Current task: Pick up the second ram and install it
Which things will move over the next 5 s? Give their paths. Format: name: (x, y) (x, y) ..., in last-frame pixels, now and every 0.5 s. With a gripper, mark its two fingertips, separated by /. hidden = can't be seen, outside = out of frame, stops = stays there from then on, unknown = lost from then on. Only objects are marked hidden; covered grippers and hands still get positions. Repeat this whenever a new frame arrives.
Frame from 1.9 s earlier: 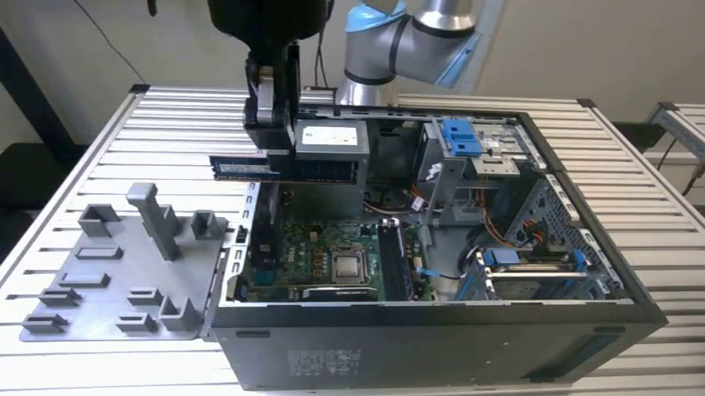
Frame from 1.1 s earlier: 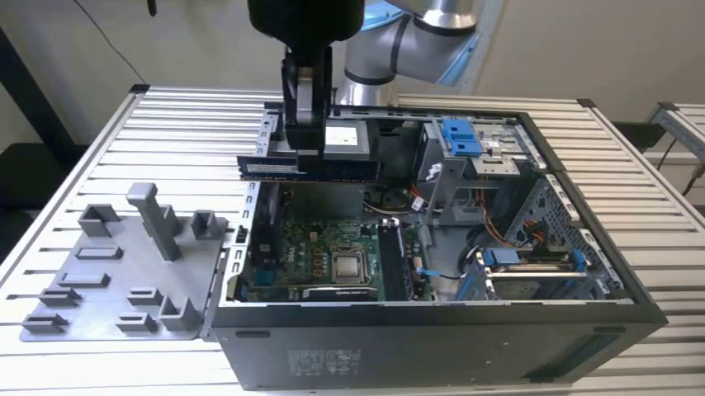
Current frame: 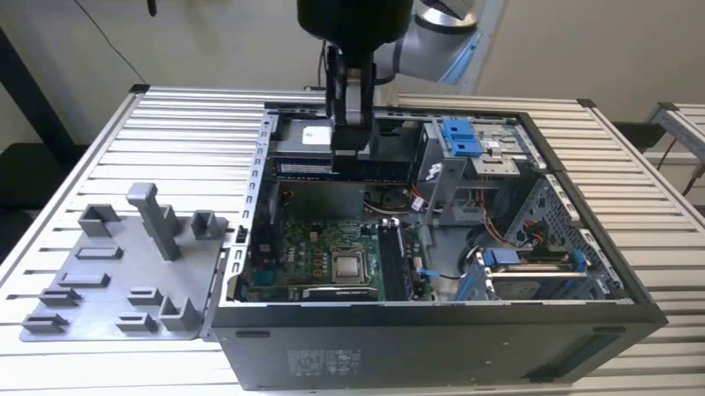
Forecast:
blue RAM stick: (343, 169) (357, 170) (370, 171) (382, 171) (394, 171) (398, 171) (400, 171) (403, 171) (410, 171) (418, 171) (424, 170)
gripper: (343, 164)/(343, 167) (356, 164)/(357, 167) (370, 164)/(371, 167) (384, 164)/(384, 166) (395, 164)/(396, 166) (398, 164)/(399, 166) (398, 164)/(399, 166) (400, 164)/(401, 166) (414, 164)/(415, 166) (422, 164)/(422, 166) (422, 163)/(423, 166)

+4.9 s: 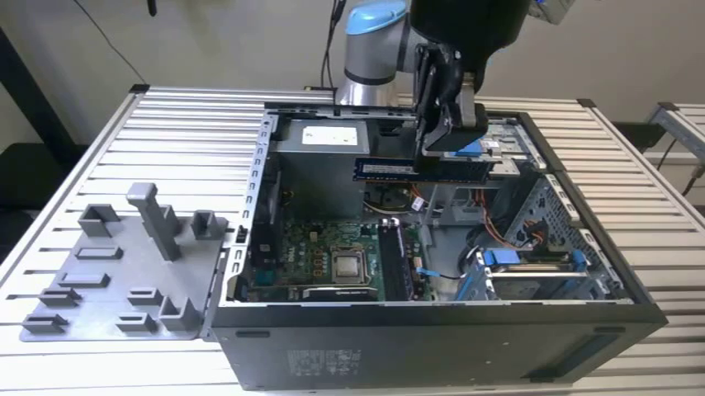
blue RAM stick: (424, 171) (424, 169) (423, 167) (421, 163) (420, 160) (420, 157) (419, 154) (418, 152) (417, 149) stops
gripper: (422, 163)/(423, 166) (422, 162)/(422, 165) (421, 160)/(422, 163) (420, 157)/(421, 160) (419, 154)/(420, 156) (418, 150)/(419, 153) (417, 147)/(418, 150) (416, 145)/(417, 147) (415, 142)/(416, 145) stops

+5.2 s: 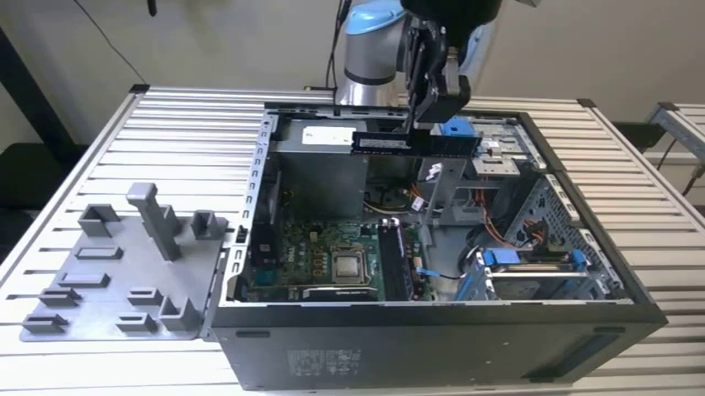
blue RAM stick: (415, 145) (414, 142) (412, 134) (412, 128) (415, 127) (419, 126) stops
gripper: (414, 139)/(415, 141) (413, 134)/(414, 137) (410, 126)/(411, 128) (408, 120)/(409, 122) (413, 117)/(413, 119) (420, 117)/(421, 119) stops

